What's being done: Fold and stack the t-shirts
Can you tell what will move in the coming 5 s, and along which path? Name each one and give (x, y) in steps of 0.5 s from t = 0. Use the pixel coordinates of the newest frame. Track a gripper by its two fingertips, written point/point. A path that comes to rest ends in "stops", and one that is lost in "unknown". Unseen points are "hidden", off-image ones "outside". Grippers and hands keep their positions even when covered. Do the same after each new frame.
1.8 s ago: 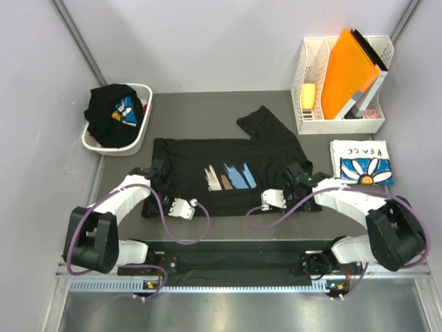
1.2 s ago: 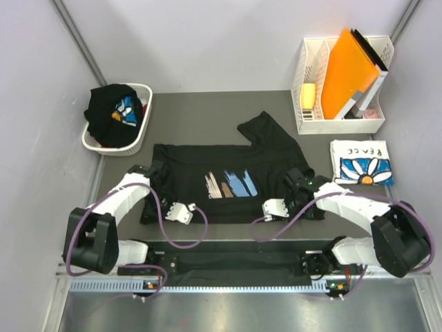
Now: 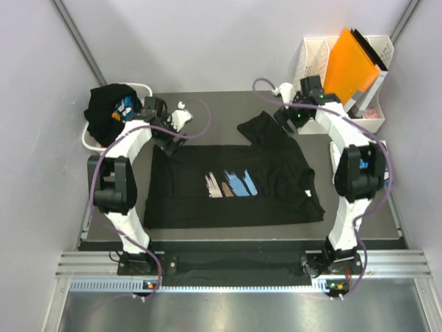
robot's left gripper: (164, 138)/(177, 153) (170, 123)/(183, 138) (177, 125)/(187, 143) (177, 124)/(186, 143) (177, 125)/(185, 144) (179, 125)/(186, 144) (181, 121)/(187, 141) (182, 120)/(189, 140) (183, 120)/(189, 139) (183, 122)/(190, 141) (183, 126)/(190, 145)
robot's right gripper: (283, 133)/(297, 119) (271, 118)/(286, 108) (259, 110)/(273, 103) (259, 116)/(273, 107) (260, 119)/(272, 110) (264, 109)/(278, 104) (260, 113)/(273, 112) (259, 118)/(272, 118) (259, 117)/(272, 117) (259, 115)/(270, 116) (262, 116)/(266, 117)

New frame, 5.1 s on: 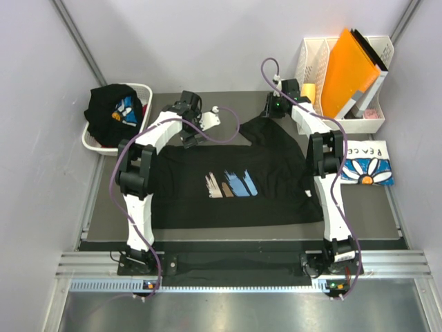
robot's left gripper: (183, 126)/(190, 145) (175, 135)/(185, 152) (165, 133)/(174, 150) (163, 134)/(167, 151) (156, 142)/(160, 158) (155, 141)/(157, 157) stops
robot's right gripper: (262, 116)/(266, 117) (264, 117)/(264, 117) (261, 119)/(261, 119) (259, 120)/(260, 120) stops

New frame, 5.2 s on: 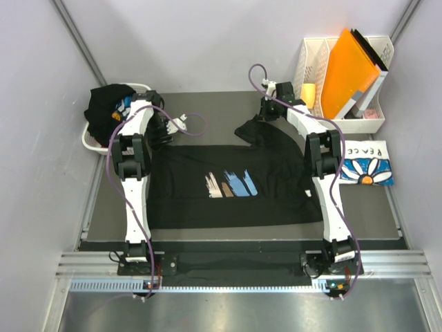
black t-shirt with brushstroke print: (236, 181) (236, 181) (235, 180) (235, 181) (234, 183) (233, 184) (233, 185) (232, 189) (232, 194) stops
robot's left gripper: (156, 143)/(157, 152) (156, 149)/(156, 149) (158, 151)/(158, 151) (158, 149)/(158, 149) (155, 148)/(155, 148) (153, 151)/(153, 151) (151, 148)/(151, 148) (149, 154)/(149, 154) (148, 165)/(148, 165) (146, 172)/(146, 172) (145, 181)/(145, 181)
robot's right gripper: (257, 120)/(257, 120) (257, 120)/(257, 120) (260, 117)/(260, 117) (269, 108)/(269, 108) (274, 128)/(274, 128) (292, 132)/(292, 132) (303, 137)/(303, 137) (309, 153)/(309, 153) (313, 170)/(313, 170) (310, 185)/(310, 185) (314, 187)/(314, 187)

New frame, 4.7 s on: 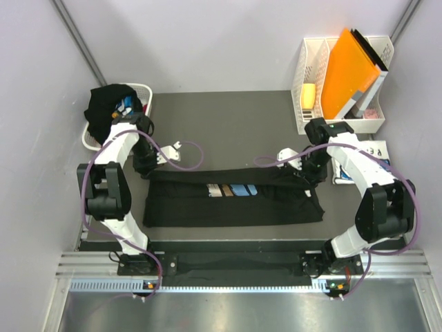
robot's left gripper: (146, 176)/(146, 176) (145, 182)/(145, 182) (145, 182)/(145, 182) (144, 184)/(144, 184) (151, 182)/(151, 182) (154, 191)/(154, 191) (151, 194)/(151, 194) (150, 197)/(147, 201) (141, 187)/(137, 193) (148, 171)/(147, 177) (162, 169)/(161, 175)
robot's right gripper: (313, 185)/(313, 185) (313, 189)/(313, 189) (309, 190)/(309, 190) (311, 189)/(311, 189) (310, 192)/(310, 192) (312, 195)/(312, 195) (312, 199)/(312, 199) (313, 203)/(311, 198) (316, 208)/(312, 196) (307, 181)/(307, 177) (292, 172)/(295, 164)

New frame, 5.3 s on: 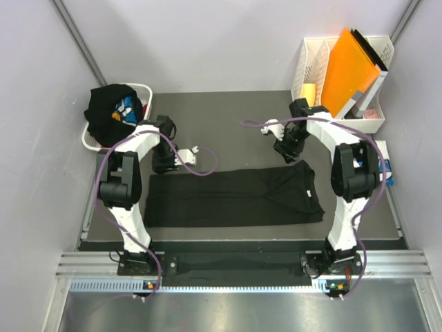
robot's left gripper: (162, 169)/(162, 175) (166, 166)/(164, 172) (164, 167)/(162, 173) (165, 170)/(162, 175) (165, 170)/(162, 175) (164, 163)/(162, 169) (165, 166)/(162, 172) (165, 173)/(162, 180) (165, 177)/(162, 183) stops
robot's right gripper: (288, 162)/(291, 152) (285, 157)/(287, 145) (284, 167)/(283, 156) (285, 176)/(282, 166) (284, 176)/(282, 169) (284, 176)/(282, 168) (285, 176)/(283, 168) (285, 176)/(282, 168) (284, 175)/(283, 168) (283, 171)/(282, 170) (283, 171)/(283, 170)

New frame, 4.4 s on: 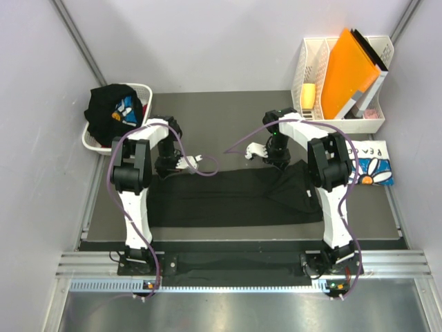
black t-shirt with brushstroke print: (233, 197) (233, 195) (233, 193) (231, 178) (230, 171) (230, 169) stops
robot's left gripper: (163, 180)/(163, 180) (162, 178)/(162, 178) (161, 171)/(161, 171) (160, 166)/(160, 166) (160, 160)/(160, 160) (160, 156)/(160, 159) (157, 127)/(161, 146) (154, 134)/(159, 153) (155, 150)/(157, 169) (155, 158)/(156, 170) (154, 166)/(154, 166)
robot's right gripper: (283, 171)/(282, 170) (283, 171)/(283, 170) (283, 169)/(283, 168) (279, 150)/(279, 150) (277, 143)/(277, 143) (276, 144)/(277, 130) (275, 141)/(281, 125) (286, 148)/(293, 137) (289, 155)/(295, 146) stops

